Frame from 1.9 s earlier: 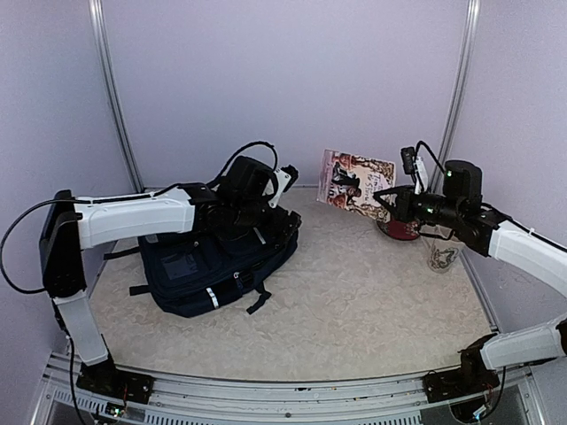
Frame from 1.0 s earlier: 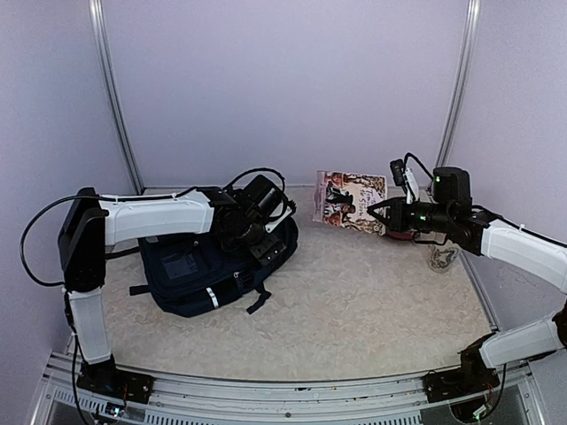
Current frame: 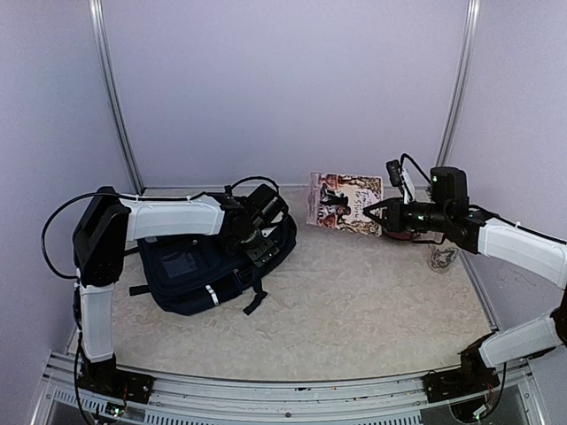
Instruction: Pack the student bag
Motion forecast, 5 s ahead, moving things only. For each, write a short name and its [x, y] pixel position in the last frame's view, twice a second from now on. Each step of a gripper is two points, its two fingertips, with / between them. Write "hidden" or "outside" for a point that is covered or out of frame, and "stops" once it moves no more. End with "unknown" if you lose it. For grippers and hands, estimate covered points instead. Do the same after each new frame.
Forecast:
navy backpack: [214, 259] [213, 258] [212, 258] [217, 263] [227, 273] [228, 274] [230, 274] stops
pink illustrated book: [345, 204] [343, 203] [342, 205] [342, 211] [335, 226] [307, 245] [272, 257] [252, 265] [257, 265] [251, 266] [238, 271]
robot's left gripper: [244, 231]/[265, 255] [234, 220]/[260, 242] [254, 237]/[257, 240] [254, 232]/[256, 234] [252, 267]/[253, 269] [242, 248]/[243, 250] [244, 251]/[245, 254] [246, 250]/[248, 252] [247, 249]/[248, 251] [248, 250]/[249, 252] [251, 253]/[252, 255]
robot's right gripper: [366, 211]/[366, 211] [364, 210]/[364, 209] [363, 212]/[363, 212] [361, 217]/[361, 217] [360, 232]/[361, 232] [333, 254]/[333, 254] [290, 252]/[290, 252] [260, 262]/[267, 269] [285, 237]/[303, 240] [294, 262]/[296, 262] [267, 265]/[270, 265]

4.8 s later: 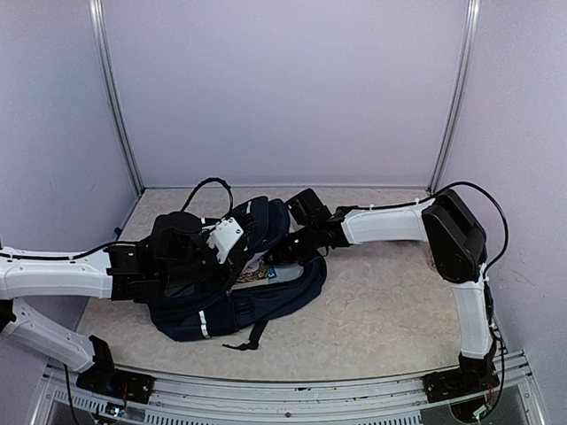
navy backpack: [233, 274] [237, 279] [252, 268] [252, 268] [252, 268] [252, 268] [252, 268] [252, 268] [260, 268] [265, 267] [256, 265]
robot's left gripper: [250, 252]/[252, 254] [260, 258]/[262, 260] [296, 231]/[310, 244] [267, 210]/[299, 231] [233, 266]/[262, 283] [232, 279]/[264, 305] [236, 284]/[260, 308] [251, 295]/[252, 296] [256, 296]/[257, 297] [248, 288]/[265, 309] [190, 262]/[221, 260]
robot's right gripper: [262, 262]/[263, 262] [303, 253]/[312, 253] [347, 250]/[361, 250] [334, 257]/[346, 254] [283, 302]/[294, 296] [282, 295]/[290, 291] [289, 294]/[289, 293] [303, 283]/[303, 283] [348, 255]/[348, 255] [350, 245]/[351, 245] [344, 254]/[345, 254]

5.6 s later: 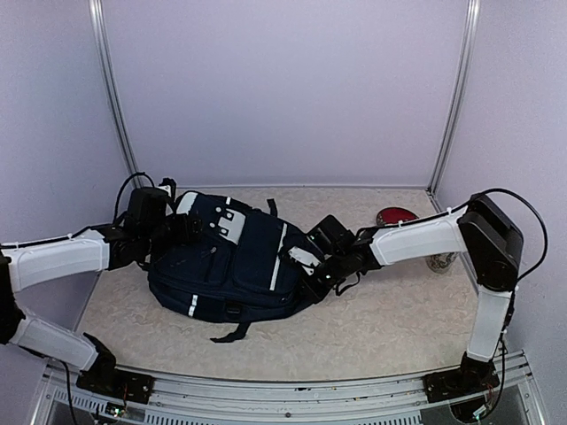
navy backpack: [229, 259] [219, 263] [213, 267] [222, 269] [224, 270] [227, 270] [234, 271] [253, 273] [256, 274] [264, 271] [274, 268]
robot's left gripper: [173, 225]/[204, 221] [183, 210]/[220, 219] [145, 204]/[177, 195] [250, 235]/[275, 266] [268, 292]/[273, 307] [253, 293]/[257, 303] [261, 293]/[262, 294] [278, 299]/[279, 301] [277, 302]/[277, 303] [228, 251]/[254, 274] [178, 279]/[194, 277]
robot's right gripper: [295, 296]/[295, 296] [271, 303]/[271, 302] [287, 290]/[287, 290] [294, 287]/[294, 287] [293, 287]/[293, 287] [293, 287]/[293, 287] [314, 268]/[314, 268] [332, 250]/[333, 249] [330, 247]/[330, 247] [352, 252]/[352, 252] [347, 261]/[347, 261]

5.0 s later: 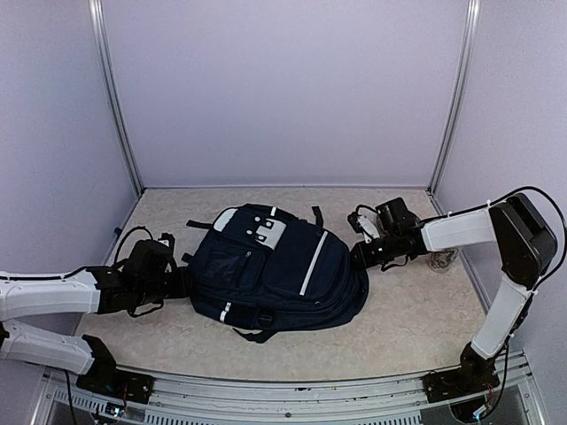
navy backpack: [275, 268] [262, 271] [254, 267] [254, 267] [254, 266] [255, 264] [256, 263] [253, 265] [251, 268] [246, 272] [240, 274]
robot's left gripper: [178, 279]/[194, 277] [188, 238]/[208, 235] [215, 200]/[245, 213] [247, 296]/[254, 317] [249, 295]/[255, 313] [256, 296]/[257, 298] [261, 293]/[261, 294] [261, 292]/[262, 294] [252, 295]/[257, 323] [244, 254]/[259, 284] [260, 308]/[263, 324]
robot's right gripper: [347, 261]/[347, 261] [299, 316]/[300, 316] [275, 314]/[275, 314] [276, 310]/[276, 310] [275, 308]/[275, 308] [297, 293]/[297, 293] [319, 264]/[319, 264] [312, 247]/[312, 247] [315, 267]/[315, 267] [279, 307]/[279, 307] [267, 312]/[267, 312]

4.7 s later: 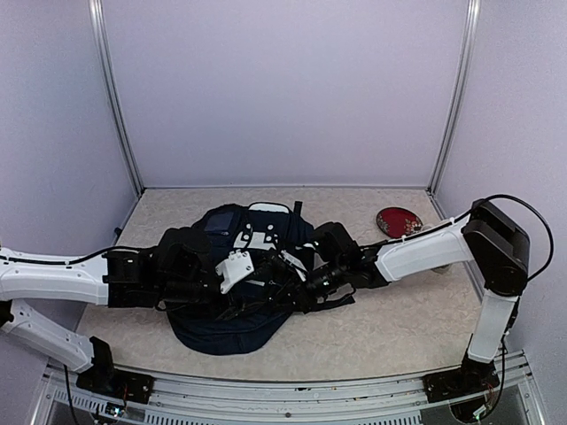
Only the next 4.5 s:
navy backpack: [241, 274] [238, 274] [238, 273] [237, 271] [239, 272] [240, 272] [247, 270] [252, 266] stops
robot's left gripper: [255, 279]/[263, 303] [251, 311]/[253, 323] [246, 308]/[249, 320] [245, 310]/[246, 312] [252, 306]/[252, 308] [253, 305]/[253, 306] [265, 309]/[265, 310] [287, 289]/[296, 314] [214, 178]/[247, 194] [119, 210]/[152, 201]
robot's right gripper: [270, 307]/[270, 307] [265, 311]/[265, 311] [266, 310]/[266, 309] [282, 292]/[282, 292] [298, 260]/[298, 260] [299, 261]/[300, 261] [320, 235]/[328, 229] [342, 230]/[354, 224] [397, 192]/[425, 192] [436, 198]/[465, 203]

